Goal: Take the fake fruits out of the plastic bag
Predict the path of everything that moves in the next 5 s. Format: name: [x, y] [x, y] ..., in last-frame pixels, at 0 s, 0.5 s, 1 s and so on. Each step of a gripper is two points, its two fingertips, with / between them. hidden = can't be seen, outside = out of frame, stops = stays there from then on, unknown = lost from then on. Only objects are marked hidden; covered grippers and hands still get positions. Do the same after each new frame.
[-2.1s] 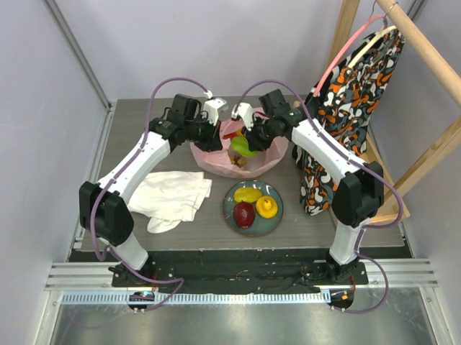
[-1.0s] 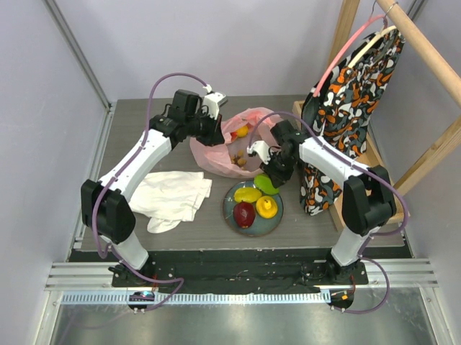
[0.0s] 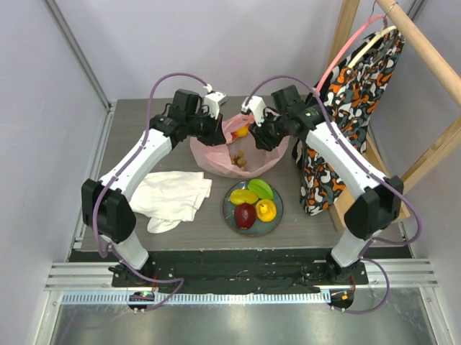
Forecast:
watermelon slice: [232, 135] [233, 138] [236, 141] [236, 141] [233, 140] [233, 142] [246, 122] [270, 175] [259, 219] [258, 225] [257, 223]
robot's left gripper: [225, 141]/[225, 141] [221, 142]/[221, 142] [221, 146]/[221, 146] [222, 146]/[222, 146] [223, 146]/[223, 146] [223, 145]/[223, 145] [221, 137]/[221, 137] [224, 126]/[224, 126] [223, 126]/[223, 126] [220, 130]/[220, 130] [219, 133]/[219, 133]
robot's right gripper: [257, 147]/[261, 141] [277, 166]/[281, 163] [249, 144]/[254, 137] [243, 144]/[249, 136] [238, 144]/[244, 134] [235, 142]/[235, 141] [259, 127]/[260, 126] [288, 181]/[289, 179] [279, 213]/[279, 211] [276, 215]/[275, 213] [275, 215]/[274, 213]

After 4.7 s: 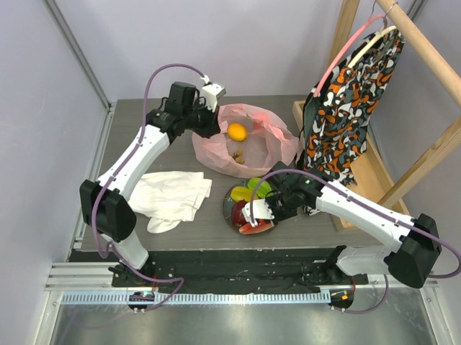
pink plastic bag: [244, 141] [245, 142] [246, 141] [246, 141] [243, 140] [237, 133] [241, 134] [252, 143] [247, 136] [242, 126] [262, 145]
yellow lemon: [237, 132] [237, 132] [237, 132] [237, 132] [238, 130] [239, 127] hidden [251, 133] [247, 129] [242, 122] [264, 135]
brown longan bunch: [238, 156] [238, 156] [238, 156] [238, 156] [239, 154] [241, 148] [243, 149] [248, 156] [245, 150] [243, 140] [258, 157]
orange camouflage garment on hangers: [344, 115] [344, 115] [344, 115] [344, 115] [344, 115] [344, 115] [344, 115] [344, 115] [344, 115] [345, 116] [353, 122]
robot's left gripper: [220, 130]/[220, 130] [219, 133]/[219, 133] [221, 134]/[221, 134] [222, 131]/[222, 131] [223, 133]/[223, 133] [228, 140]/[228, 140] [227, 141]/[227, 141] [230, 140]/[230, 140] [231, 139]/[231, 139] [234, 141]/[234, 141] [233, 149]/[233, 149]
robot's right gripper: [276, 217]/[275, 215] [275, 216]/[273, 212] [277, 206]/[273, 191] [258, 134]/[260, 131] [239, 136]/[248, 126] [229, 133]/[238, 125] [259, 155]/[262, 153] [258, 149]/[265, 143] [243, 132]/[261, 125] [240, 122]/[260, 120] [263, 133]/[285, 129]

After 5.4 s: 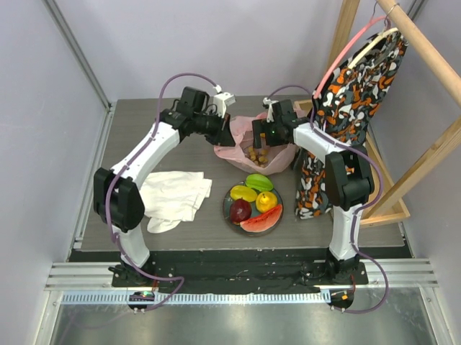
pink plastic bag: [258, 142] [256, 132] [256, 133] [278, 154] [282, 153] [278, 148] [273, 143] [255, 123] [272, 130] [270, 123] [259, 111]
yellow lemon: [263, 137] [256, 126] hidden [286, 154] [278, 145] [272, 141] [271, 137] hidden [282, 119] [264, 146] [245, 192]
brown longan bunch: [256, 155] [255, 149] [256, 149] [275, 165] [281, 162] [279, 158] [276, 155] hidden [277, 144] [274, 144] hidden
orange camouflage garment on hangers: [346, 116] [344, 115] [344, 115] [366, 122] [362, 118] [355, 116] [353, 115] [349, 117] [359, 122] [360, 122] [342, 117]
robot's left gripper: [236, 144]/[236, 144] [239, 143]/[239, 143] [245, 147]/[245, 147] [248, 149]/[248, 149] [257, 148]/[257, 148] [260, 141]/[260, 141] [260, 139]/[260, 139] [272, 150]/[272, 150] [257, 134]/[257, 134] [252, 117]/[252, 117] [239, 116]/[239, 116]
robot's right gripper: [254, 146]/[274, 143] [254, 124]/[275, 120] [253, 126]/[273, 124] [301, 157]/[325, 159] [285, 144]/[306, 144] [274, 141]/[290, 140] [263, 137]/[282, 140] [239, 123]/[251, 127] [273, 123]/[285, 125] [264, 157]/[273, 147] [249, 201]/[249, 185]

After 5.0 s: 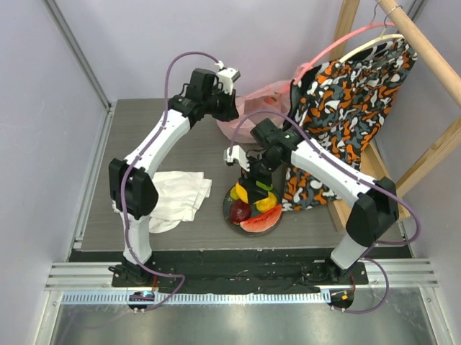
pink plastic bag: [259, 111] [244, 110] [245, 110] [241, 113] [243, 120] [246, 135] [237, 131] [230, 129] [234, 125] [238, 121] [234, 123]
yellow lemon: [245, 192] [249, 206] [254, 207] stops
brown longan bunch: hidden [246, 127] [246, 127] [246, 128] [249, 136] [249, 152] hidden hidden hidden [243, 133] [247, 130]
orange camouflage garment on hangers: [342, 117] [343, 112] [344, 111] [341, 113] [344, 109] [348, 106] [346, 106] stops
robot's left gripper: [239, 116]/[239, 116] [235, 114]/[235, 114] [237, 115]/[237, 115] [241, 118]/[241, 118] [239, 140]/[239, 140] [231, 154]/[231, 154] [233, 153]/[233, 153] [235, 155]/[235, 155] [228, 150]/[228, 150] [210, 133]/[210, 133] [209, 123]/[209, 123]
robot's right gripper: [249, 201]/[249, 185] [253, 215]/[252, 198] [254, 215]/[254, 192] [265, 145]/[275, 127] [256, 138]/[265, 131] [258, 142]/[272, 133] [239, 148]/[251, 142] [231, 154]/[240, 149] [239, 152]/[240, 151] [242, 129]/[244, 127] [252, 120]/[254, 118]

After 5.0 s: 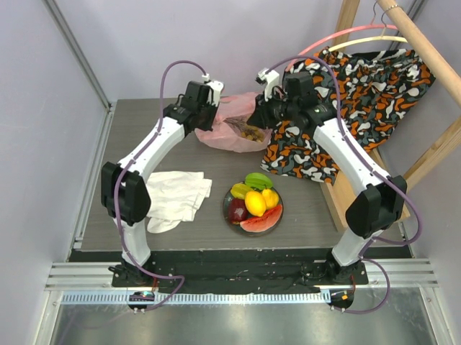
pink plastic bag: [234, 123] [236, 119] [237, 115] [236, 114] [238, 115] stops
brown longan bunch: [246, 130] [250, 125] [248, 124] [247, 166] [238, 175] [241, 173] [245, 179] [247, 186] [239, 186] [216, 196] [215, 196]
robot's left gripper: [209, 123]/[209, 123] [191, 116]/[191, 116] [205, 118]/[206, 118] [203, 118]/[204, 118] [204, 121]/[206, 122] [206, 122]/[208, 122] [207, 120]/[209, 121] [208, 121]/[209, 121] [210, 122]/[212, 122] [208, 119]/[217, 122] [178, 138]/[199, 144]
robot's right gripper: [249, 121]/[251, 120] [264, 121]/[266, 118] [258, 101]/[260, 99] [252, 146]/[254, 144] [251, 166]/[253, 164] [255, 165]/[257, 163] [263, 171]/[264, 169] [267, 183]/[269, 180] [267, 193]/[276, 181] [268, 190]/[278, 177] [269, 185]/[280, 172]

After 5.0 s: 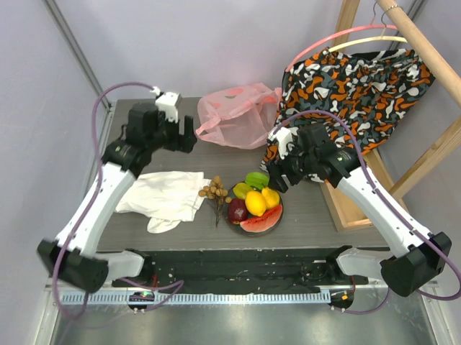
brown longan bunch: [215, 196] [215, 196] [218, 198] [225, 203] [253, 176] [245, 181] [241, 180] [235, 177] [231, 176] stops
robot's left gripper: [177, 135]/[198, 140] [207, 191]/[226, 192] [215, 191]/[215, 191] [231, 178]/[232, 178] [252, 156]/[252, 157] [256, 161]/[257, 161] [263, 166]/[270, 169] [260, 164]/[272, 170] [212, 166]/[217, 183] [211, 171]/[210, 187] [219, 160]/[218, 174]
robot's right gripper: [269, 186]/[281, 172] [269, 175]/[282, 162] [273, 174]/[286, 160] [275, 171]/[290, 157] [279, 174]/[294, 161] [281, 176]/[296, 162] [281, 176]/[297, 163] [282, 176]/[298, 162] stops

